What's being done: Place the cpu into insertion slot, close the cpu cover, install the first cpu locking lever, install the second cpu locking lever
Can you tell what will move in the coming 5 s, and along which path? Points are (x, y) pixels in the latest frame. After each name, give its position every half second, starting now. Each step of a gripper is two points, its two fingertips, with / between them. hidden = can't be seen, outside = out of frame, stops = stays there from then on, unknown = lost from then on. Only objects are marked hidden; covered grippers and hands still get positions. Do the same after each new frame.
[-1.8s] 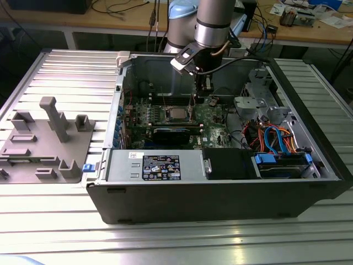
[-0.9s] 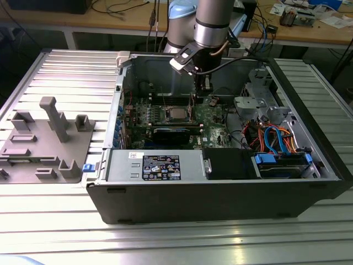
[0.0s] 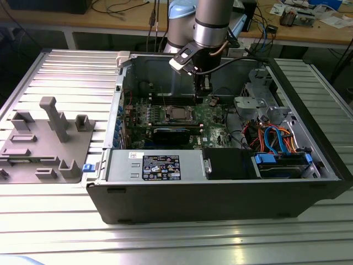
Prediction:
gripper: (198, 102)/(198, 102) (198, 102)/(198, 102) (196, 103)/(196, 103) (191, 105)/(191, 105) (185, 106)/(185, 106) (182, 107)/(182, 107) (178, 109)/(178, 108) (174, 110)/(174, 110) (172, 111)/(172, 111) stops

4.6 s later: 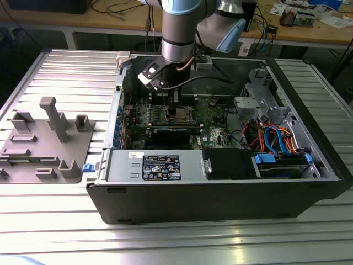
gripper: (172, 113)/(172, 113) (172, 114)/(172, 114) (172, 114)/(172, 114) (172, 113)/(172, 113) (174, 113)/(174, 113) (178, 113)/(178, 113) (179, 113)/(179, 113) (179, 113)/(179, 113) (179, 113)/(179, 112) (179, 110)/(179, 110) (179, 108)/(179, 108)

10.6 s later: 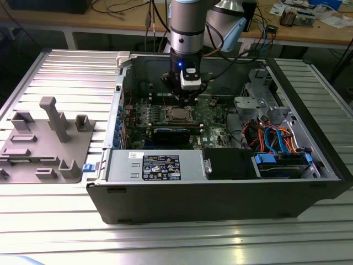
gripper: (182, 106)/(182, 106) (182, 106)/(182, 106) (181, 106)/(181, 106) (181, 106)/(181, 106) (182, 106)/(181, 106) (182, 103)/(182, 103) (181, 102)/(181, 102) (180, 101)/(180, 101) (178, 101)/(178, 101) (175, 101)/(175, 101) (168, 100)/(168, 100)

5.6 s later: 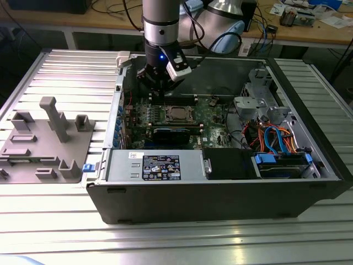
wire cpu locking lever: (164, 99) (164, 99) (164, 99) (164, 99) (164, 99) (164, 99) (165, 99) (167, 100) (173, 102) stops
gripper: (162, 100)/(162, 100) (158, 98)/(157, 98) (158, 94)/(158, 94) (159, 94)/(159, 94) (158, 94)/(158, 94) (157, 93)/(156, 93) (158, 93)/(157, 93) (162, 93)/(162, 93) (165, 93)/(165, 93) stops

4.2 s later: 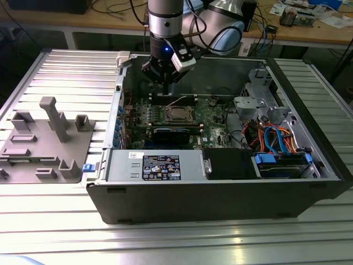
gripper: (165, 93)/(165, 93) (165, 93)/(165, 93) (165, 92)/(165, 92) (166, 94)/(166, 94) (169, 94)/(169, 94) (171, 95)/(171, 95) (172, 96)/(172, 96) (174, 97)/(174, 97) (176, 98)/(176, 98) stops

